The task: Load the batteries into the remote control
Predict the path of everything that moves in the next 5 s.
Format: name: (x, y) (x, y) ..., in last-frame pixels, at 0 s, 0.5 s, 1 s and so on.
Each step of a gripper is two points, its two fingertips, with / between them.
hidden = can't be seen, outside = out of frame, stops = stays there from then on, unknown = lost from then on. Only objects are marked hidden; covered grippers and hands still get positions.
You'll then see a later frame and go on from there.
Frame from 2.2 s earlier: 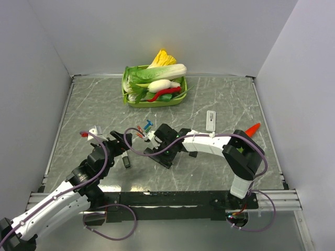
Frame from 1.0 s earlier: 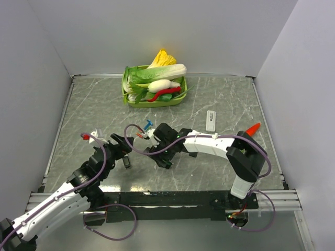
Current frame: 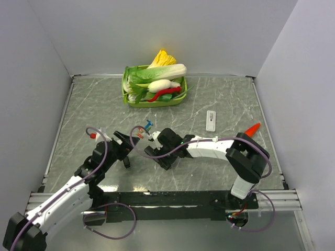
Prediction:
black remote control: (157, 158) (155, 157) (154, 155) (155, 154) (157, 151) (155, 151) (151, 153) (148, 156) stops
robot's left gripper: (130, 147)/(138, 138) (138, 148)/(147, 139) (147, 147)/(151, 144) (149, 145)/(151, 144) (153, 140)/(155, 139) (150, 142)/(152, 142) (148, 144)/(150, 143) (142, 147)/(144, 146) (141, 145)/(143, 143) (140, 146)/(141, 145) (142, 148)/(143, 147)
robot's right gripper: (161, 165)/(165, 161) (158, 164)/(161, 159) (157, 161)/(160, 157) (158, 161)/(163, 155) (164, 160)/(171, 155) (167, 159)/(175, 155) (163, 160)/(169, 157) (167, 160)/(174, 158) (182, 163)/(189, 163) (185, 167)/(190, 167) (175, 160)/(184, 160)

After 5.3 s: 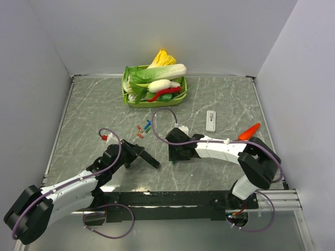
green battery: (174, 162) hidden hidden hidden hidden (158, 164) (158, 164) (158, 164) (158, 163) (158, 163) hidden
robot's left gripper: (141, 149)/(143, 147) (141, 149)/(142, 148) (143, 150)/(144, 149) (147, 149)/(148, 149) (148, 150)/(149, 149) (148, 150)/(149, 149) stops
robot's right gripper: (171, 159)/(180, 158) (174, 162)/(179, 161) (177, 162)/(178, 162) (173, 163)/(174, 162) (171, 165)/(172, 165) (161, 167)/(162, 166) (161, 168)/(162, 168) (160, 167)/(161, 166) (160, 166)/(161, 166) (161, 166)/(162, 164) (162, 166)/(164, 164)

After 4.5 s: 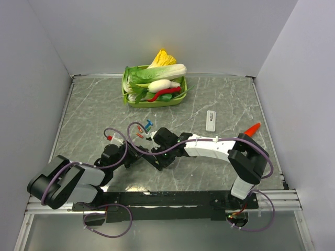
robot's right gripper: (161, 166)/(162, 164) (162, 166)/(164, 164) (169, 155)/(175, 151) (175, 156)/(179, 152) (177, 155)/(177, 155) (165, 163)/(165, 163) (163, 168)/(163, 168) (163, 168)/(163, 168) (162, 167)/(162, 167) stops

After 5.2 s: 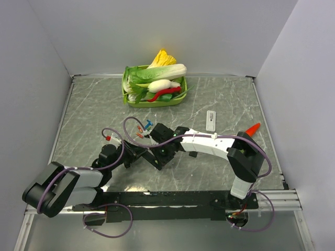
green battery: (157, 162) hidden hidden (160, 159) (161, 162) (162, 161) (163, 162) (163, 165) (162, 167) stops
robot's left gripper: (146, 150)/(147, 149) (146, 149)/(147, 148) (147, 147)/(148, 146) (146, 145)/(146, 144) (149, 144)/(149, 143) (150, 143)/(150, 142) (151, 142)/(151, 141) (155, 144)/(155, 143) stops
robot's right gripper: (160, 166)/(161, 165) (158, 166)/(161, 163) (159, 161)/(164, 157) (160, 154)/(165, 147) (171, 163)/(170, 153) (169, 167)/(167, 158) (167, 168)/(164, 158) (166, 172)/(162, 161) (165, 175)/(160, 163) (163, 176)/(157, 166) (160, 175)/(156, 166)

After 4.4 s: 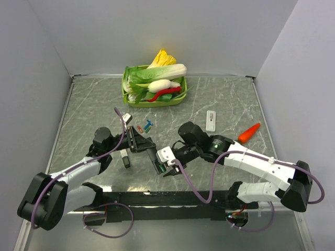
black remote control: (156, 161) (156, 160) (155, 160) (154, 156) (155, 152) (155, 153) (156, 155) (156, 157) (157, 158) (156, 157) (155, 153)
green battery: (162, 167) (162, 167) (161, 167) hidden hidden hidden hidden hidden (164, 166) (163, 163) (163, 158)
robot's left gripper: (155, 145)/(155, 145) (155, 145)/(155, 145) (155, 144)/(155, 144) (155, 141)/(154, 141) (154, 140)/(154, 139) (154, 142)/(155, 141) (154, 142)/(155, 141) (154, 143)/(155, 142) (155, 145)/(155, 144) (155, 143)/(155, 142) (149, 137)/(150, 136)
robot's right gripper: (163, 176)/(158, 165) (161, 175)/(157, 166) (158, 173)/(155, 164) (153, 169)/(151, 163) (154, 166)/(153, 161) (158, 164)/(157, 159) (157, 163)/(156, 158) (157, 163)/(156, 158) (156, 159)/(155, 152) (160, 152)/(162, 142) (166, 153)/(169, 149)

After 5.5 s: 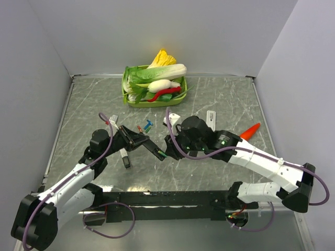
robot's right gripper: (165, 153)/(169, 149) (164, 156)/(167, 152) (164, 157)/(166, 155) (165, 157)/(166, 155) (164, 156)/(165, 155) (165, 156)/(166, 156) (164, 158)/(165, 157) (163, 155)/(164, 154) (162, 154)/(163, 153) (162, 153)/(162, 152) (161, 152)/(164, 150)

